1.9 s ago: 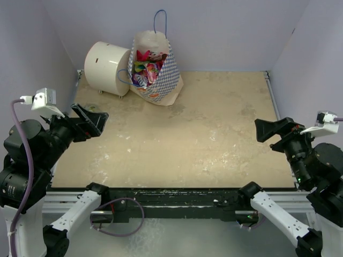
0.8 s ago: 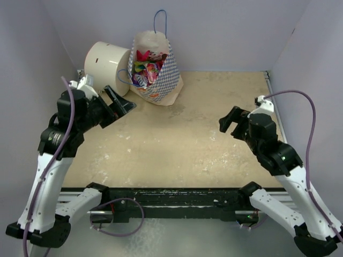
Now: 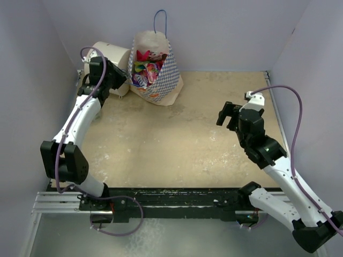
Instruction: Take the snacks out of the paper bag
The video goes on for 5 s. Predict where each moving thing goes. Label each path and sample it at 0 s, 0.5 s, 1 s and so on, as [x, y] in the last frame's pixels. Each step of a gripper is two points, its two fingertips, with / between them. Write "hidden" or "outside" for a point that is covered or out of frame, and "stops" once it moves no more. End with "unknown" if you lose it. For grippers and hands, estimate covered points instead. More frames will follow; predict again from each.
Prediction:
blue checkered paper bag: [155, 70] [155, 71] [145, 88] [135, 111] [132, 117] [133, 117] [139, 118] [150, 117] [154, 117] [156, 117] [157, 118]
red chips packet: [151, 57] [151, 58] [141, 76] [131, 97] [129, 102] [131, 102] [142, 103] [164, 103] [169, 104] [172, 104] [173, 105]
green snack packet: [141, 66] [141, 67] [130, 87] [120, 108] [118, 113] [119, 114] [128, 111] [149, 106] [154, 106] [157, 106] [158, 107]
purple Fox's candy packet: [145, 77] [144, 78] [134, 100] [126, 124] [123, 129] [124, 130] [128, 125] [140, 115] [145, 115] [147, 116] [149, 116]
robot's left gripper: [126, 77]/[128, 75] [130, 78]/[130, 78] [125, 106]/[125, 106] [110, 144]/[110, 144] [101, 156]/[101, 156] [98, 150]/[98, 150] [101, 132]/[103, 129] [93, 122]/[112, 111] [92, 111]/[104, 106] [107, 106]/[110, 104] [105, 103]/[105, 103]
robot's right gripper: [221, 112]/[241, 115] [218, 109]/[239, 112] [203, 106]/[223, 107] [171, 102]/[185, 101] [142, 77]/[155, 77] [136, 66]/[136, 66] [167, 72]/[167, 72] [191, 86]/[191, 86] [202, 87]/[202, 87] [201, 86]/[201, 86] [197, 87]/[197, 87]

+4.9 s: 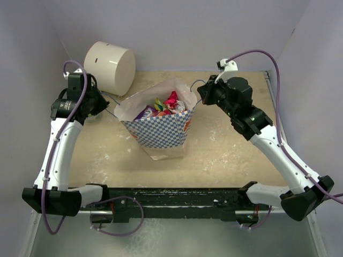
blue checkered paper bag: [158, 118] [150, 121] [143, 123] [138, 125] [138, 126] [139, 126] [136, 124] [136, 124] [139, 127] stops
red chips packet: [174, 104] [166, 112] [159, 121] [153, 126] [153, 126] [154, 127] [153, 131] [153, 135] [154, 137] stops
green snack packet: [159, 106] [152, 111] [146, 115] [141, 118] [141, 118] [141, 119] [144, 120] [148, 120] [152, 122] stops
purple Fox's candy packet: [150, 116] [142, 119] [135, 122] [130, 124] [129, 125] [130, 125] [133, 122] [132, 122] [131, 125] stops
robot's left gripper: [107, 104]/[107, 104] [87, 85]/[87, 85] [109, 85]/[109, 85] [122, 85]/[122, 85] [125, 89]/[125, 89] [125, 90]/[125, 90] [125, 74]/[125, 74] [130, 73]/[130, 73] [128, 84]/[128, 84] [127, 85]/[127, 85] [127, 89]/[127, 89]
robot's right gripper: [199, 87]/[199, 87] [161, 106]/[161, 106] [159, 121]/[159, 121] [173, 130]/[181, 124] [181, 114]/[199, 104] [173, 111]/[177, 109] [164, 118]/[164, 118] [161, 132]/[162, 132] [168, 123]/[178, 115] [150, 141]/[153, 121] [145, 139]/[146, 122]

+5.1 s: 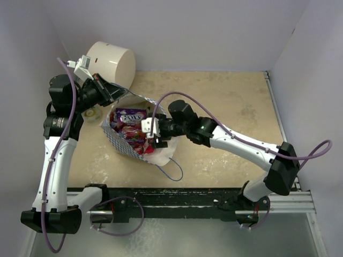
red chips packet: [154, 138] [153, 139] [151, 138] [149, 141] [146, 141] [161, 117] [187, 116] [217, 124] [247, 131] [250, 132] [250, 133]
green snack packet: [152, 122] [152, 122] [151, 122] [151, 123] hidden [158, 141] stops
purple Fox's candy packet: [131, 125] [131, 125] [130, 125] [129, 125] [128, 127] [137, 132] [139, 133] stops
robot's right gripper: [148, 143]/[146, 125] [152, 148]/[146, 136] [147, 139]/[145, 135] [144, 130]/[144, 130] [142, 125]/[142, 125] [160, 104]/[160, 104] [225, 78]/[225, 78] [265, 120]/[265, 120] [213, 118]/[224, 118] [242, 108]/[261, 114] [241, 130]/[256, 138]

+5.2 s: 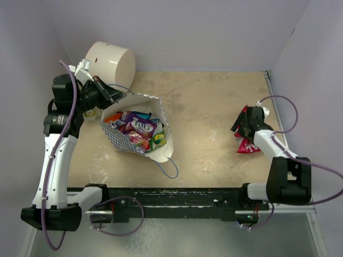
blue checkered paper bag: [138, 127] [140, 130] [141, 134] stops
green snack packet: [157, 140] [158, 142] [159, 143] [159, 142] hidden hidden hidden hidden [156, 147] [162, 147] [166, 144]
purple Fox's candy packet: [139, 132] [140, 134] [141, 136] [141, 135] [141, 136] [140, 136] [140, 137] [140, 138] [140, 139] [142, 139] [144, 139]
robot's left gripper: [125, 93]/[125, 93] [124, 97]/[124, 97] [127, 109]/[127, 109] [131, 114]/[131, 114] [130, 112]/[130, 112] stops
robot's right gripper: [235, 129]/[249, 137] [232, 125]/[249, 133] [207, 121]/[224, 124] [166, 144]/[178, 134] [151, 154]/[159, 150] [158, 151]/[168, 149] [155, 145]/[169, 142] [160, 144]/[160, 144] [161, 144]/[161, 144] [166, 146]/[166, 146] [169, 142]/[169, 142]

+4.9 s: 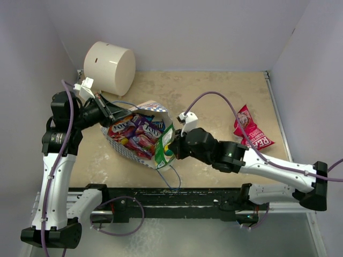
red chips packet: [250, 132] [250, 132] [250, 132] [250, 132] [248, 132] [244, 133] stops
green snack packet: [165, 146] [181, 129] [203, 107] [230, 105] [247, 119] [241, 125] [239, 127] [242, 128] stops
robot's left gripper: [131, 111]/[131, 111] [130, 112]/[130, 112] [129, 113]/[129, 113] [129, 115]/[129, 115] [131, 114]/[131, 114] [131, 115]/[131, 115] [130, 119]/[130, 119] stops
robot's right gripper: [169, 145]/[169, 145] [177, 130]/[177, 130] [210, 83]/[210, 83] [246, 96]/[246, 96] [250, 121]/[250, 121] [243, 133]/[243, 133] [236, 138]/[240, 142] [232, 131]/[244, 139] [204, 133]/[217, 135] [162, 152]/[175, 143] [140, 153]/[149, 149]

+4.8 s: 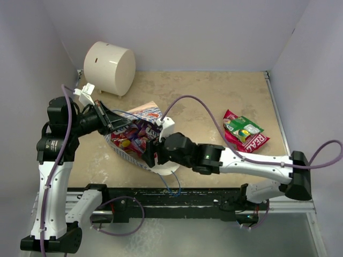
purple Fox's candy packet: [147, 142] [147, 142] [147, 142] [147, 142] [148, 142] [148, 143] [148, 143] [148, 143] [151, 147] [158, 155] [185, 135]
robot's left gripper: [130, 120]/[130, 120] [131, 121]/[131, 121] [131, 121]/[131, 121] [130, 123]/[130, 123] [129, 130]/[129, 130] [129, 133]/[129, 133] [129, 132]/[129, 132] [129, 132]/[129, 132] [129, 130]/[129, 130] [130, 127]/[130, 127] [130, 125]/[130, 125]
robot's right gripper: [141, 156]/[154, 148] [139, 149]/[148, 145] [132, 151]/[148, 144] [140, 148]/[147, 145] [156, 147]/[156, 147] [150, 152]/[162, 143] [135, 155]/[149, 142] [149, 148]/[151, 146] [149, 146]/[150, 146] [154, 153]/[154, 153] [186, 132]/[186, 132]

